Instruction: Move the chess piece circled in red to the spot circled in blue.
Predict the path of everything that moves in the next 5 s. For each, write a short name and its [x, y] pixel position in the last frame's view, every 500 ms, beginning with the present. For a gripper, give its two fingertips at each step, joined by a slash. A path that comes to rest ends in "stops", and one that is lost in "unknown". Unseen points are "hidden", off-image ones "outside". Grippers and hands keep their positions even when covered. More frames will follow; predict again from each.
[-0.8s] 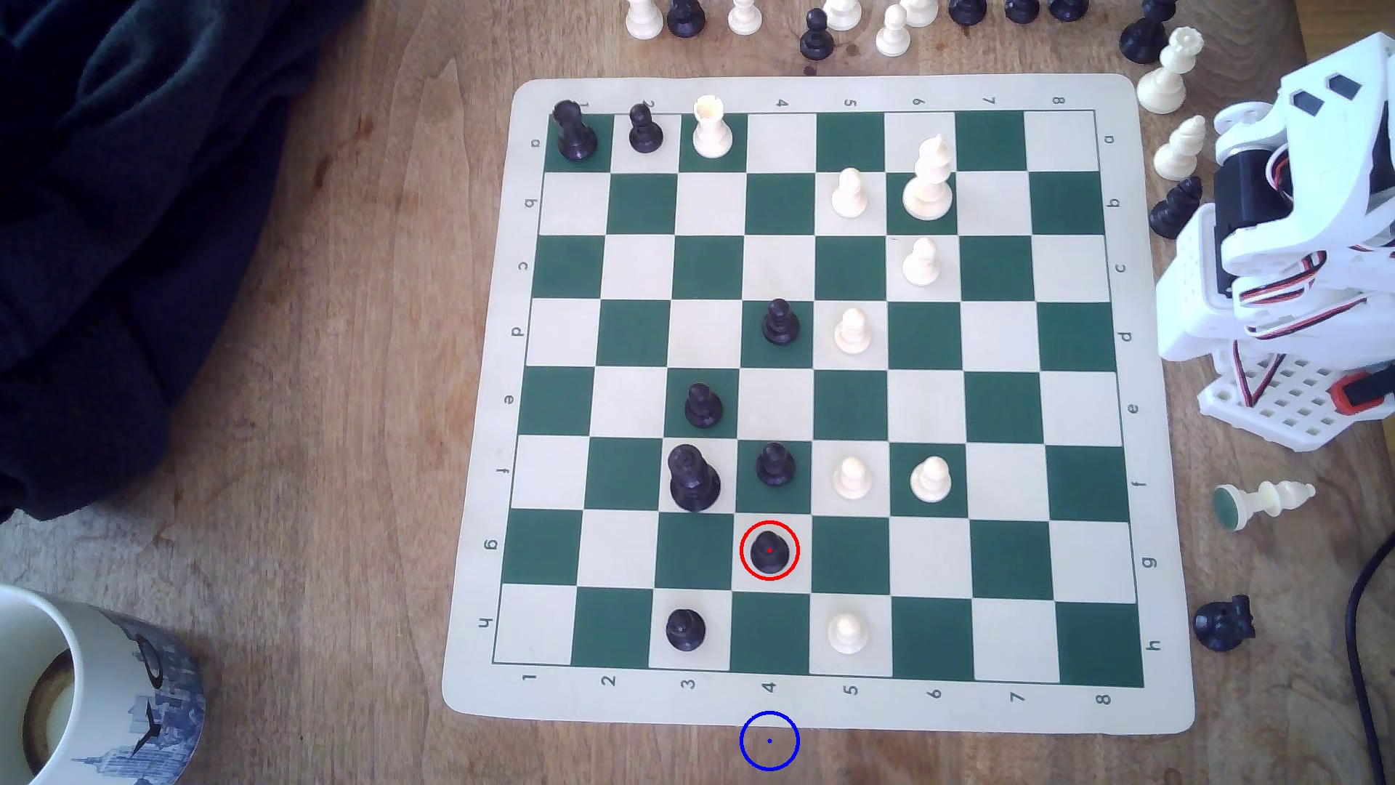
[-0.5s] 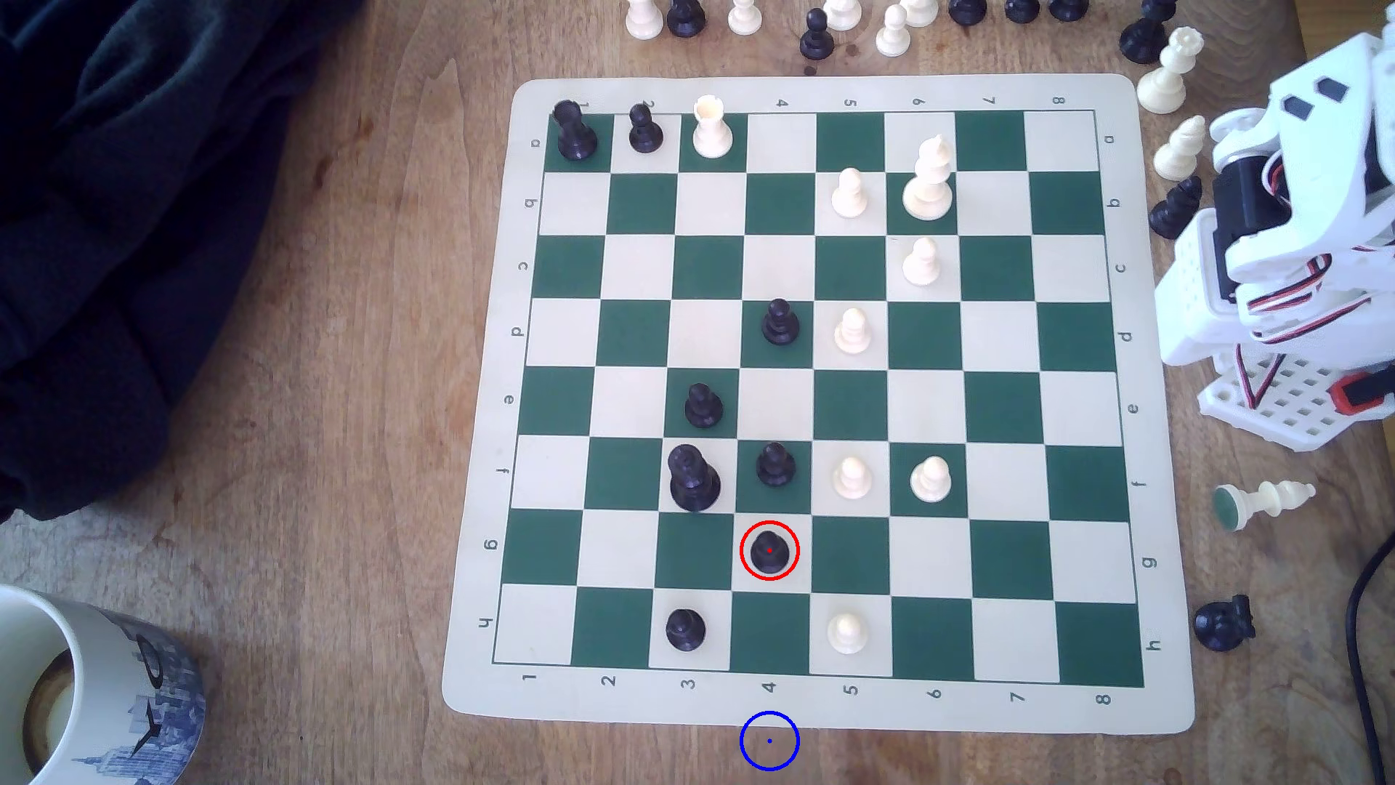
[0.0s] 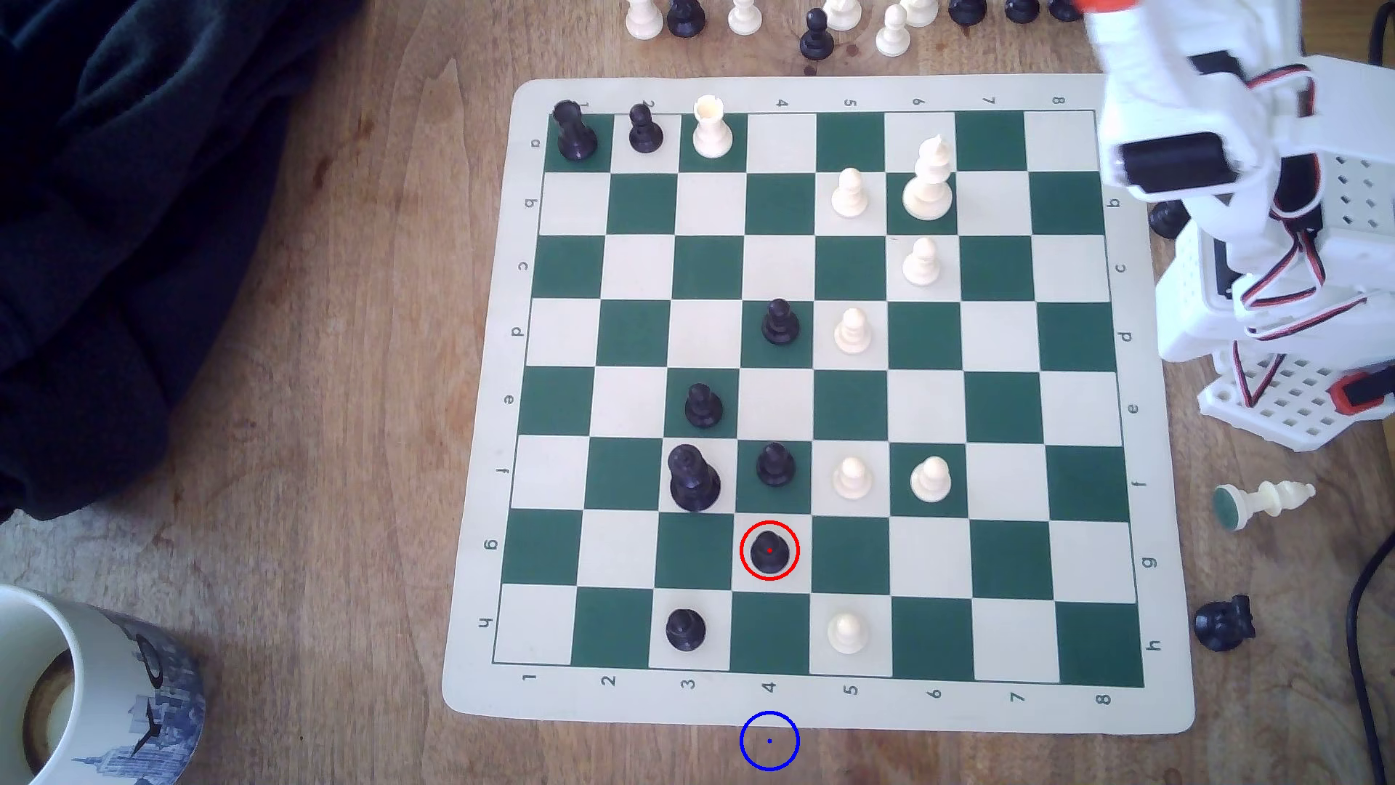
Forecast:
gripper: outside [870, 94]/[870, 94] [906, 389]/[904, 389] [855, 507]/[837, 511] [818, 530]/[779, 538] [799, 529]/[759, 537] [785, 529]/[748, 535] [797, 536]/[764, 542] [794, 546]/[768, 551] [794, 546]/[779, 549] [796, 572]/[782, 576]

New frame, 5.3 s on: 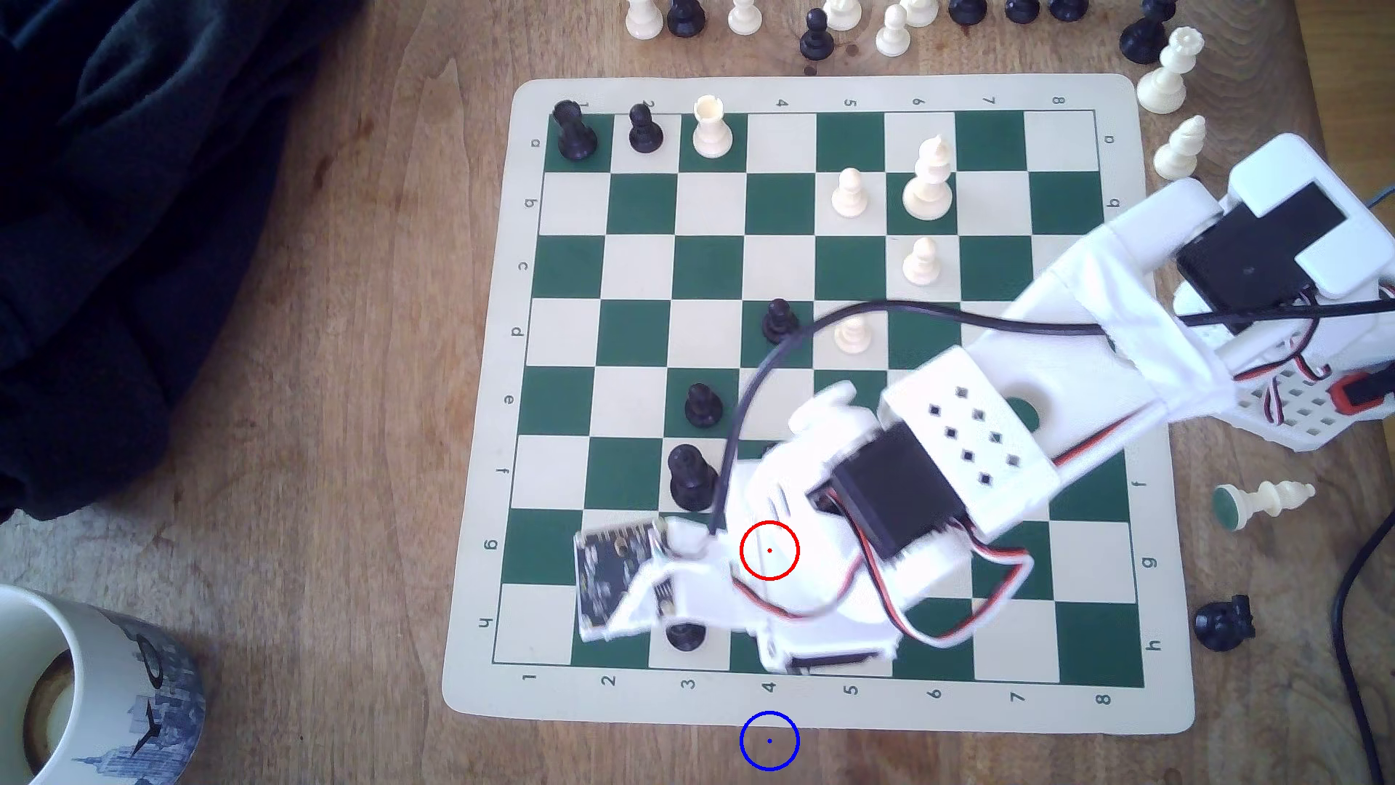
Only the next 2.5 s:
gripper: [803, 625]/[789, 630] [847, 738]/[835, 745] [829, 762]/[817, 769] [792, 721]/[780, 728] [803, 715]/[784, 725] [806, 687]/[755, 713]

